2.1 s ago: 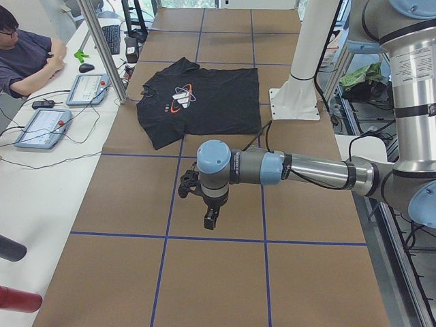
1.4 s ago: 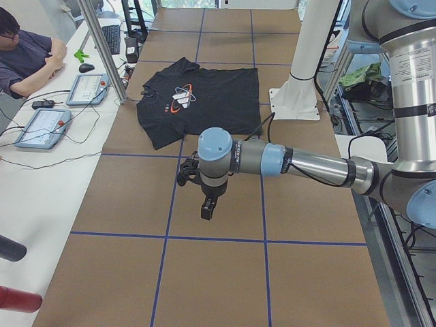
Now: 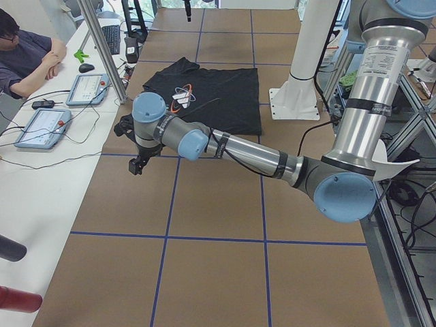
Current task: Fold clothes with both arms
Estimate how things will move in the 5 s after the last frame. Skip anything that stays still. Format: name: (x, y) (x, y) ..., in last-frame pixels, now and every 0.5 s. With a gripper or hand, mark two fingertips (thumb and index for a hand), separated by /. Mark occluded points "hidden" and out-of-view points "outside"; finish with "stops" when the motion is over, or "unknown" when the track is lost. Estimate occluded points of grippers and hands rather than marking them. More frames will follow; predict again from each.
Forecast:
hand on the left: (52, 52)/(60, 59) (54, 54)/(61, 61) (55, 55)/(63, 63) (54, 52)/(61, 60) (53, 50)/(60, 57) (45, 45)/(49, 51) (31, 39)/(30, 44) (18, 32)/(12, 37) (12, 29)/(3, 34) stops
hand on the right: (50, 70)/(48, 78) (50, 71)/(49, 79) (50, 71)/(49, 79) (49, 71)/(48, 79) (48, 71)/(47, 80) (46, 73)/(46, 81) (44, 74)/(45, 82) (41, 76)/(43, 84) stops
robot's right gripper: (189, 21)/(188, 15) (180, 39)/(180, 34) (180, 53)/(181, 47) (182, 59)/(182, 54) (183, 60)/(183, 56) (183, 59)/(183, 59) (180, 58)/(180, 57) (173, 61)/(173, 61) (169, 71)/(169, 71) (170, 78)/(170, 78) (169, 79)/(169, 79)

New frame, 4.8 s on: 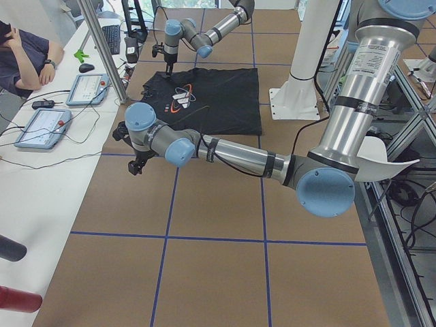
robot's left gripper: (140, 172)/(156, 156) (140, 171)/(156, 155) (145, 159)/(160, 144) (143, 149)/(153, 134) (146, 149)/(154, 135) (149, 149)/(156, 137) (151, 149)/(155, 141) (152, 150)/(155, 143) (153, 148)/(154, 146) (153, 146)/(154, 146) (153, 137)/(153, 137)
robot's right gripper: (169, 79)/(169, 79) (168, 82)/(169, 79) (167, 80)/(170, 72) (179, 65)/(180, 57) (193, 47)/(192, 40) (197, 41)/(195, 34) stops

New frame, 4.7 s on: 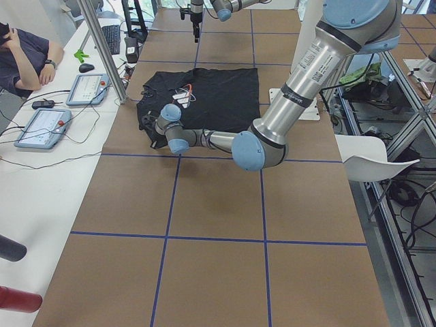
robot's left gripper: (153, 145)/(154, 145) (152, 128)/(152, 128) (159, 108)/(159, 108) (169, 99)/(169, 99) (168, 99)/(168, 99) (168, 101)/(168, 92) (178, 107)/(181, 93) (202, 120)/(205, 105) (232, 130)/(233, 115) (251, 135)/(251, 121) (258, 134)/(258, 124)
robot's right gripper: (196, 42)/(195, 35) (196, 42)/(195, 35) (196, 42)/(195, 35) (196, 42)/(195, 35) (196, 42)/(195, 35) (196, 43)/(195, 36) (202, 46)/(202, 40) (222, 51)/(222, 45) (244, 59)/(244, 52) (254, 64)/(254, 56) (254, 64)/(254, 56)

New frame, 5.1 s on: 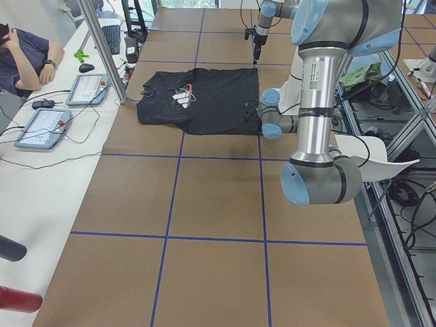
black printed T-shirt: (201, 101) (201, 101) (201, 101) (201, 101) (201, 101) (201, 101) (201, 100) (201, 100) (201, 100) (205, 100) (213, 99)
robot's left gripper: (258, 134)/(258, 125) (259, 135)/(259, 126) (260, 134)/(260, 129) (260, 131)/(260, 130) (260, 129)/(260, 128) (259, 127)/(259, 127) (260, 124)/(260, 124) (260, 123)/(260, 123) (260, 123)/(260, 122) (261, 120)/(261, 120) (269, 111)/(269, 110)
robot's right gripper: (254, 64)/(254, 56) (254, 64)/(254, 56) (254, 64)/(254, 56) (254, 64)/(254, 56) (255, 65)/(255, 57) (253, 69)/(253, 63) (253, 70)/(253, 65) (255, 70)/(254, 68) (256, 70)/(255, 69) (257, 68)/(257, 68) (262, 62)/(262, 62)

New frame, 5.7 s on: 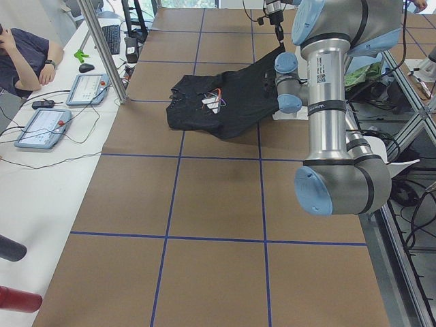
black printed T-shirt: (225, 99) (221, 100) (216, 101) (211, 102) (210, 102) (208, 103) (206, 103) (205, 104) stops
hand on the left: (5, 30)/(0, 37) (4, 34)/(0, 39) (3, 37)/(0, 41) (1, 41)/(0, 43) outside outside outside outside outside outside outside
robot's left gripper: (288, 103)/(288, 103) (283, 102)/(283, 101) (255, 98)/(255, 98) (233, 92)/(233, 92) (214, 93)/(214, 93) (196, 101)/(196, 100) (183, 108)/(183, 107) (174, 119)/(174, 119) (172, 124)/(172, 124) stops
robot's right gripper: (282, 48)/(282, 48) (274, 44)/(274, 43) (256, 39)/(256, 39) (240, 41)/(240, 41) (225, 45)/(226, 45) (209, 49)/(209, 49) (197, 56)/(197, 55) (193, 61)/(193, 61) stops

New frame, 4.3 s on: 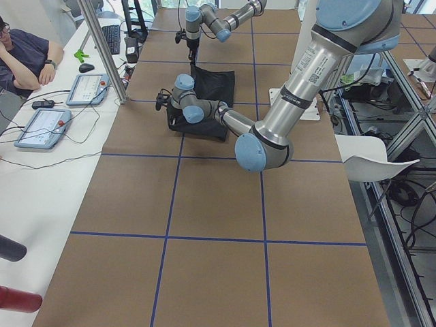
robot's left gripper: (171, 125)/(171, 125) (171, 126)/(171, 126) (170, 127)/(170, 126) (166, 128)/(169, 120) (178, 135)/(184, 121) (208, 139)/(213, 124) (223, 141)/(226, 126) (224, 141)/(227, 129) (224, 142)/(227, 130) (224, 140)/(226, 131) (225, 135)/(225, 135)
robot's right gripper: (193, 63)/(193, 63) (193, 63)/(193, 63) (192, 62)/(192, 62) (190, 62)/(191, 58) (189, 60)/(192, 52) stops

